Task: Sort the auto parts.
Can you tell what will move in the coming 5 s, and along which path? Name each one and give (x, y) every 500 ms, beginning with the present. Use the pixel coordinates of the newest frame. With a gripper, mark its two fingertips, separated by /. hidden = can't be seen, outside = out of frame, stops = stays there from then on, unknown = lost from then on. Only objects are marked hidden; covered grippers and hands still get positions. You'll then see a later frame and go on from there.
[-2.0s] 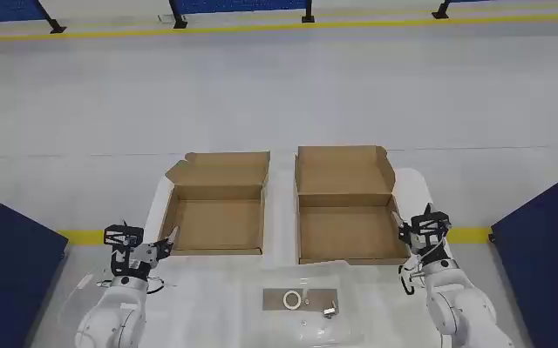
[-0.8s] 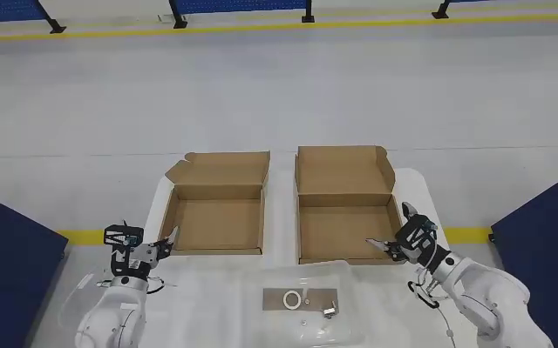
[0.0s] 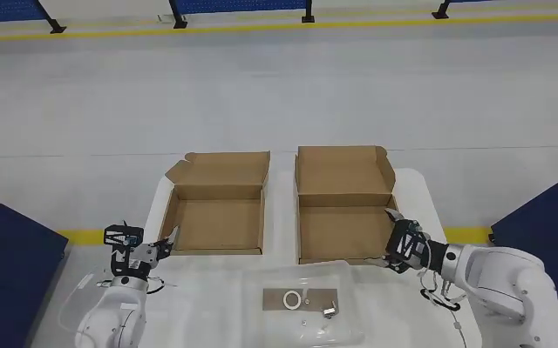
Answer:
robot's right gripper: (365, 264)/(387, 211) (355, 281)/(365, 222) (350, 288)/(356, 228) (339, 303)/(337, 241) (339, 312)/(334, 249) (346, 333)/(334, 267) (350, 333)/(334, 269) (344, 337)/(330, 275) (339, 334)/(327, 274) (337, 335)/(326, 276) (336, 339)/(324, 281)

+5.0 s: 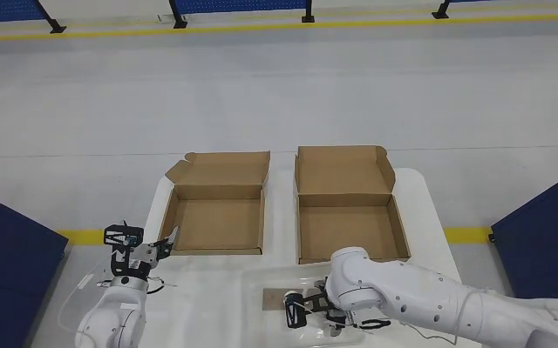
robot's right gripper: (336, 339)/(324, 281) (334, 345)/(324, 288) (336, 346)/(327, 289) (336, 346)/(327, 291) (335, 333)/(330, 306) (335, 330)/(331, 309) (333, 322)/(332, 316) (330, 322)/(329, 316) (328, 319)/(327, 313) (319, 318)/(318, 312) (324, 315)/(322, 309)

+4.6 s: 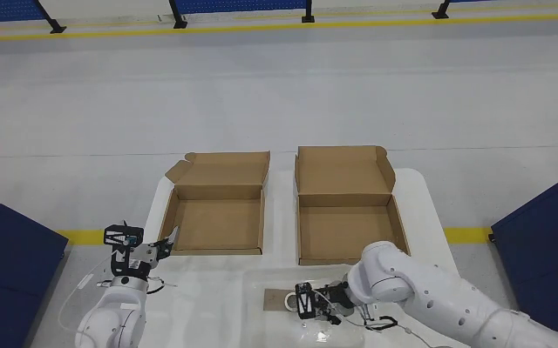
silver metal elbow fitting: (320, 311) (317, 307) (313, 303) (312, 295) (314, 284) (324, 268) (351, 247) (389, 238) (442, 227) (455, 222) (419, 228)
robot's right gripper: (317, 317)/(316, 311) (321, 315)/(320, 308) (315, 317)/(314, 311) (312, 297)/(309, 292) (313, 290)/(311, 285) (332, 269)/(326, 265) (370, 232)/(358, 230) (429, 218)/(413, 218) (460, 211)/(442, 214) (511, 192)/(495, 196) (414, 212)/(399, 214)

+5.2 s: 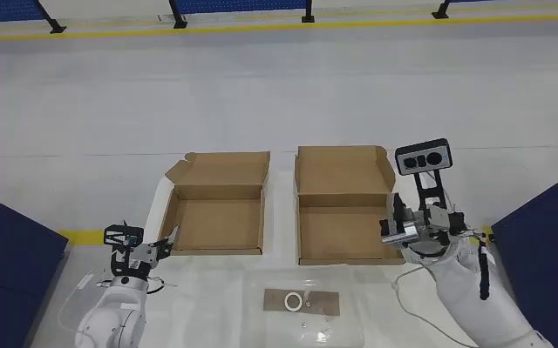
silver metal elbow fitting: (400, 232) (408, 231) (415, 229) (450, 223) (445, 220) (422, 223) (397, 228) (363, 221) (364, 222) (368, 221) (369, 219)
robot's right gripper: (421, 214)/(405, 216) (503, 198)/(486, 200) (442, 213)/(425, 215) (471, 203)/(453, 205) (478, 202)/(459, 204) (417, 204)/(404, 205) (412, 213)/(401, 213) (363, 212)/(361, 213) (360, 213)/(359, 214) (361, 212)/(364, 213) (365, 215)/(368, 216)

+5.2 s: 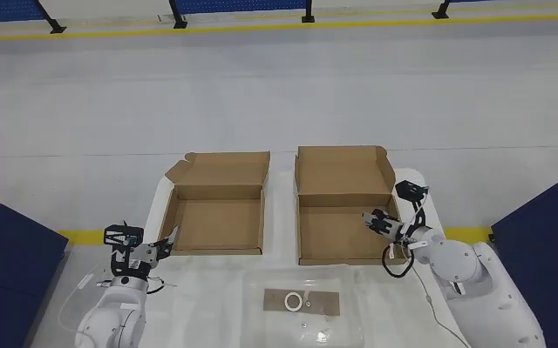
silver metal elbow fitting: (368, 218) (380, 218) (382, 221) hidden hidden hidden hidden (377, 237) hidden hidden hidden
robot's right gripper: (364, 215)/(368, 216) (375, 215)/(380, 215) (377, 218)/(381, 219) (373, 221)/(378, 221) (373, 223)/(377, 223) (371, 222)/(380, 222) (367, 222)/(382, 222) (357, 217)/(400, 218) (348, 213)/(394, 207) (336, 229)/(378, 201) (325, 260)/(351, 212)

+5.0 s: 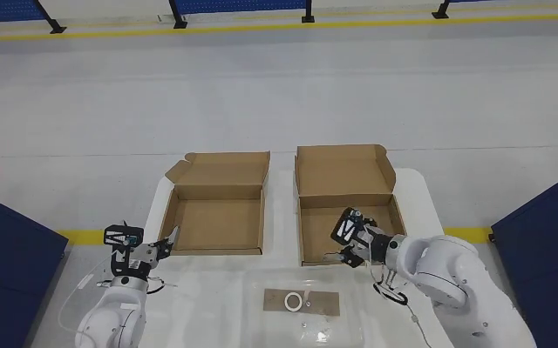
robot's right gripper: (325, 260)/(351, 212) (324, 276)/(339, 220) (316, 287)/(327, 230) (311, 308)/(312, 248) (311, 320)/(309, 260) (312, 323)/(310, 265) (312, 323)/(310, 265) (313, 332)/(310, 275) (312, 333)/(310, 278) (314, 337)/(310, 281) (314, 337)/(311, 285)

